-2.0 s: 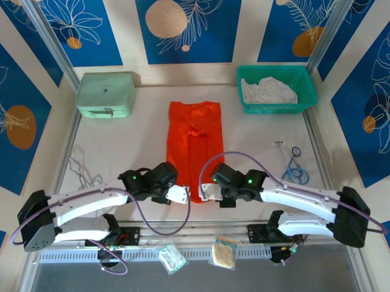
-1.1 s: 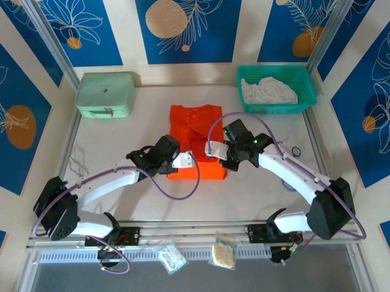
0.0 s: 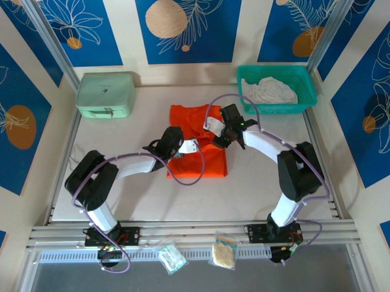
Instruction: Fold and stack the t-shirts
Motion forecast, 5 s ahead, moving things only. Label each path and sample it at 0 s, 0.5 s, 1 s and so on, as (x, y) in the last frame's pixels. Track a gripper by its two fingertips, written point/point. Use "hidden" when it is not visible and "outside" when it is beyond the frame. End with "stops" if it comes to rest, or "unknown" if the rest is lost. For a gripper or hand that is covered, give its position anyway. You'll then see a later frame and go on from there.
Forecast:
red t-shirt: (197, 142) (197, 142) (197, 142) (196, 142) (193, 142) (192, 144) (200, 150) (201, 157) (198, 158) (198, 154) (198, 150)
robot's left gripper: (178, 130)/(180, 146) (172, 130)/(173, 150) (174, 163)/(167, 181) (175, 168)/(167, 183) (172, 174)/(167, 184) (169, 179)/(168, 180) (171, 169)/(170, 170) (168, 176)/(168, 176) (165, 159)/(165, 159) (177, 134)/(177, 134) (186, 128)/(186, 128)
robot's right gripper: (216, 141)/(221, 133) (220, 163)/(221, 149) (222, 182)/(220, 169) (221, 183)/(219, 170) (219, 179)/(218, 169) (216, 173)/(216, 172) (217, 180)/(217, 180) (221, 191)/(221, 190) (218, 165)/(218, 165) (220, 146)/(220, 145) (224, 142)/(224, 141)

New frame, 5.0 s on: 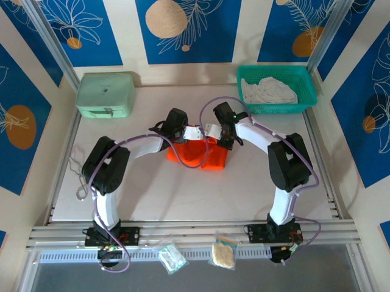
red t-shirt: (198, 150) (198, 142) (198, 142) (198, 142) (198, 142) (197, 141) (193, 139) (188, 139) (185, 138) stops
robot's left gripper: (186, 128)/(186, 128) (181, 120)/(182, 126) (160, 90)/(170, 103) (158, 104)/(178, 116) (171, 118)/(187, 128) (178, 123)/(178, 124) (169, 122)/(170, 122) (158, 125)/(159, 125) (150, 122)/(164, 125) (150, 128)/(165, 128) (156, 147)/(166, 146)
robot's right gripper: (224, 142)/(224, 141) (220, 133)/(225, 125) (228, 109)/(239, 104) (229, 129)/(241, 132) (223, 135)/(233, 138) (224, 131)/(224, 131) (217, 128)/(217, 128) (213, 129)/(215, 130) (210, 126)/(218, 128) (208, 129)/(219, 132) (206, 140)/(211, 141)

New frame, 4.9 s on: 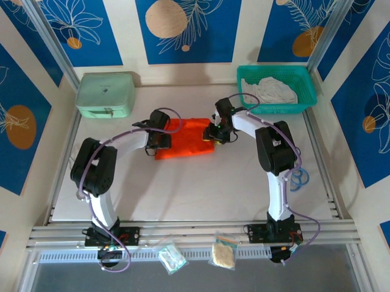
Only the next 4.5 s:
red t-shirt: (183, 138) (186, 131) (188, 109) (188, 105) stops
robot's left gripper: (154, 144)/(166, 144) (164, 139)/(169, 139) (167, 115)/(171, 115) (164, 111)/(173, 112) (152, 89)/(171, 90) (120, 84)/(146, 85) (109, 137)/(133, 137) (114, 147)/(135, 148) (112, 138)/(133, 138) (113, 138)/(134, 138)
robot's right gripper: (205, 140)/(213, 142) (205, 134)/(206, 134) (209, 113)/(209, 114) (209, 108)/(214, 109) (210, 89)/(225, 92) (223, 99)/(244, 99) (244, 148)/(265, 145) (251, 149)/(272, 148) (246, 139)/(266, 135) (246, 133)/(265, 131)

